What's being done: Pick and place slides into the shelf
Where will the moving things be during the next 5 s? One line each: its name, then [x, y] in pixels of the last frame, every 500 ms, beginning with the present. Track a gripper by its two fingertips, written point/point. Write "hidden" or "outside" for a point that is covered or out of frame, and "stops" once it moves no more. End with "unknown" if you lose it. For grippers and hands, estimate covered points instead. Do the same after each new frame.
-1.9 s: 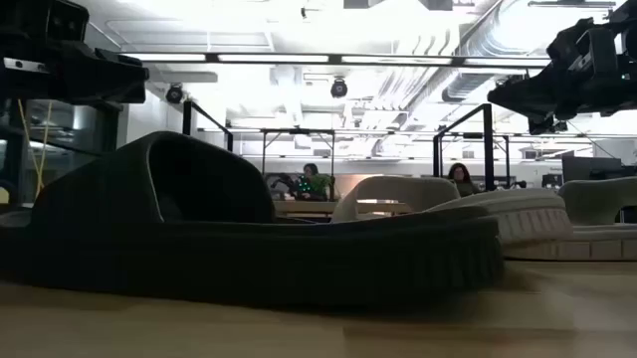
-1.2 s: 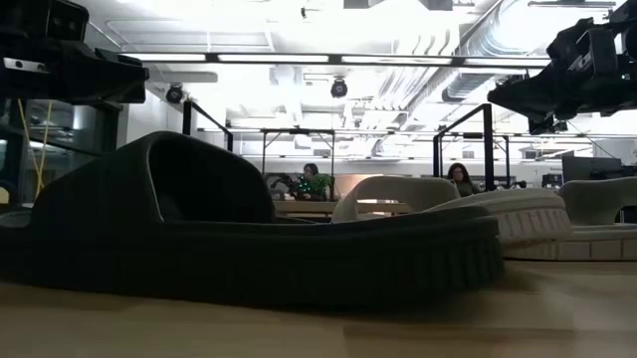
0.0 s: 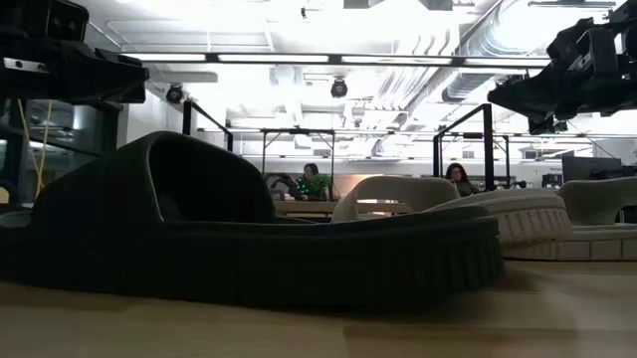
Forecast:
robot's left gripper: [147, 77]/[147, 77] [147, 75]/[147, 75] [148, 69]/[148, 68] [153, 72]/[153, 72] [153, 74]/[153, 74] [153, 74]/[153, 74] [147, 70]/[147, 70] [135, 64]/[135, 63] [120, 57]/[120, 57] [120, 57]/[119, 57] [115, 55]/[115, 55]
robot's right gripper: [486, 101]/[486, 101] [486, 101]/[486, 101] [486, 101]/[486, 101] [495, 33]/[495, 33] [563, 24]/[563, 24] [603, 28]/[603, 29] outside [488, 7]/[488, 7] [422, 73]/[422, 74] [425, 130]/[416, 128] [408, 173]/[402, 166]

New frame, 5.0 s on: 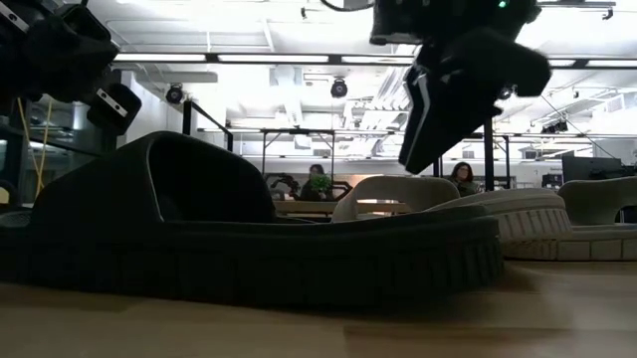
white slide sandal: [448, 218] [430, 219] [409, 220] [393, 219] [391, 187] [374, 111] [329, 66] [293, 62] [268, 102] [257, 136] [252, 156]
robot's right gripper: [408, 173]/[402, 166] [409, 191]/[399, 184] [374, 194]/[371, 181] [369, 202]/[368, 189] [369, 189]/[369, 188] [358, 132]/[358, 132] [323, 77]/[323, 77] [290, 74]/[290, 74] [270, 105]/[270, 105] [260, 133]/[260, 133] [261, 138]/[261, 138]

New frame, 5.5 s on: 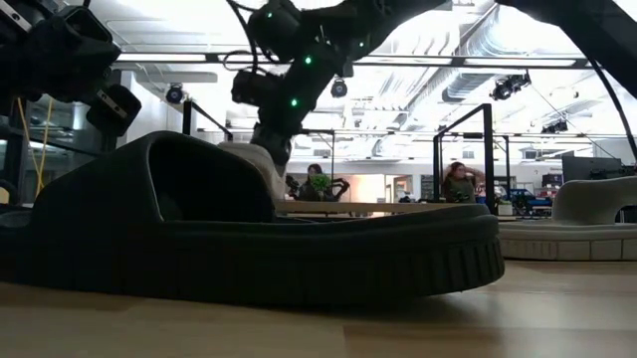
white slide sandal: [249, 173] [246, 176] [243, 175] [240, 177] stops
robot's left gripper: [118, 56]/[118, 56] [118, 56]/[118, 56] [118, 56]/[118, 56] [118, 56]/[118, 56] [118, 56]/[118, 56] [118, 56]/[117, 56] [118, 56]/[117, 56] [144, 4]/[144, 4] [225, 33]/[225, 33] [270, 30]/[270, 30] [246, 56]/[246, 56]
robot's right gripper: [255, 158]/[255, 158] [245, 156]/[247, 153] [245, 160]/[250, 153] [245, 164]/[253, 156] [241, 156]/[252, 147] [279, 64]/[292, 71] [366, 20]/[379, 34] [449, 8]/[461, 18] outside/[535, 0] outside outside

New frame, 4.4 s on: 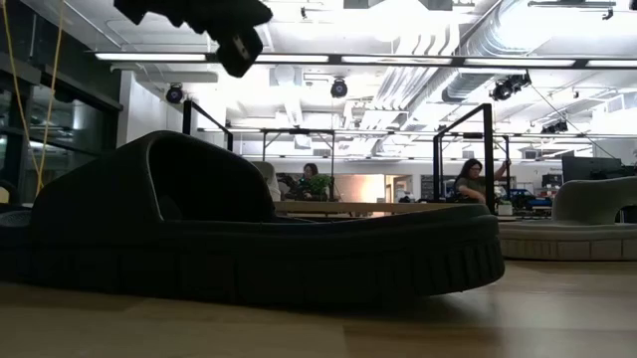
white slide sandal: [591, 225] [591, 225] [591, 225] [591, 225] [591, 225] [591, 225] [591, 225] [586, 216] [543, 177] [455, 99] [383, 52]
robot's left gripper: [270, 22]/[270, 21] [252, 50]/[252, 50] [248, 63]/[248, 63] [226, 58]/[226, 58] [206, 72]/[206, 72] [175, 84]/[175, 83] [152, 95]/[152, 95] [142, 100]/[142, 100] [133, 92]/[133, 92] [134, 50]/[133, 50] [147, 60]/[147, 60]
robot's right gripper: outside outside outside [564, 107]/[592, 108] [610, 163]/[635, 153] [610, 190]/[632, 175] [627, 210]/outside outside [599, 175]/[599, 175] [475, 102]/[475, 102] [377, 37]/[377, 37]

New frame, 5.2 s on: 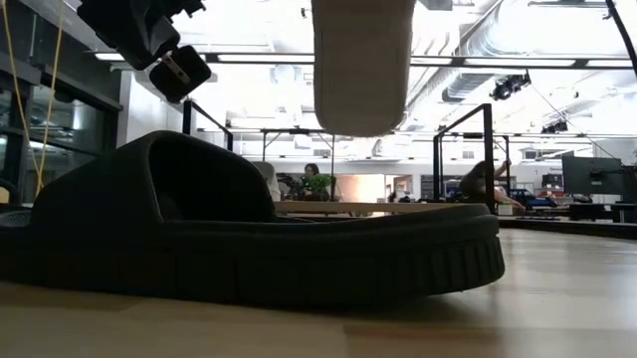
white slide sandal: [362, 45] [340, 82] [318, 120] [306, 143] [302, 156] [298, 167] [296, 173] [293, 179] stops
robot's left gripper: [148, 60]/[148, 60] [151, 29]/[151, 29] [134, 26]/[133, 26] [128, 31]/[128, 31] stops
robot's right gripper: [366, 61]/[366, 61] [320, 83]/[320, 83] [315, 125]/[315, 125] [311, 145]/[311, 145] [307, 162]/[307, 162] [304, 165]/[304, 165] [300, 170]/[301, 169] [295, 172]/[300, 167] [293, 173]/[299, 169] [285, 140]/[292, 139] [287, 76]/[296, 85]

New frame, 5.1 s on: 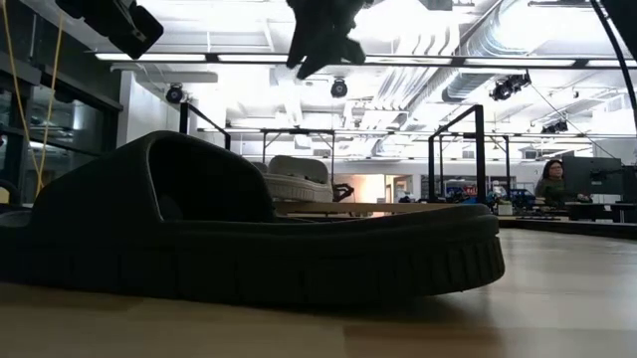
black slide sandal: [231, 231] [231, 231] [231, 231] [231, 231] [231, 231] [231, 231] [231, 231] [228, 231] [215, 231] [214, 231] [204, 227]
robot's left gripper: [129, 32]/[129, 32] [131, 30]/[131, 30] [131, 30]/[131, 30] [131, 30]/[131, 30] [130, 30]/[130, 30] [129, 30]/[129, 30] [129, 30]/[129, 30] [129, 30]/[129, 30] [124, 27]/[124, 27] [123, 27]/[123, 27] [108, 13]/[108, 13]
robot's right gripper: [290, 67]/[299, 77] [289, 9]/[303, 27] outside outside outside outside [194, 37]/[224, 66] [169, 114]/[198, 143] [151, 140]/[180, 171] [171, 148]/[198, 175] [180, 164]/[185, 170]

